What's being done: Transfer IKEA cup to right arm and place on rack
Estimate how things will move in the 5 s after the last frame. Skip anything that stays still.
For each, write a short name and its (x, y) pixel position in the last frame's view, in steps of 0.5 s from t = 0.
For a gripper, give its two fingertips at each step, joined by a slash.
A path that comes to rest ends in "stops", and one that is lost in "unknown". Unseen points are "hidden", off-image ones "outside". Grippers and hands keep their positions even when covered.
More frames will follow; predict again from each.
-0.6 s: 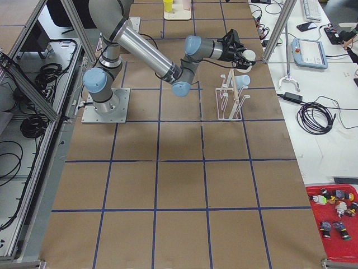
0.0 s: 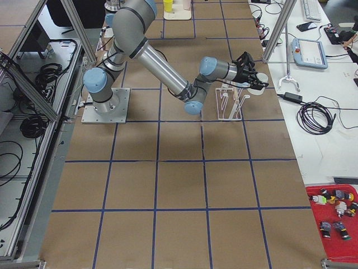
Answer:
white cup: (258, 83) (255, 87) (251, 91) (248, 96) (244, 101) stops
robot's left gripper: outside/(207, 1) outside stops
robot's right gripper: (265, 77)/(269, 86) (262, 85)/(266, 93) (258, 86)/(261, 95) (255, 86)/(259, 96) (254, 84)/(260, 95) (252, 76)/(257, 89) (237, 65)/(241, 77) (214, 51)/(217, 64) (199, 42)/(202, 54) (186, 34)/(189, 46) (179, 37)/(180, 48)

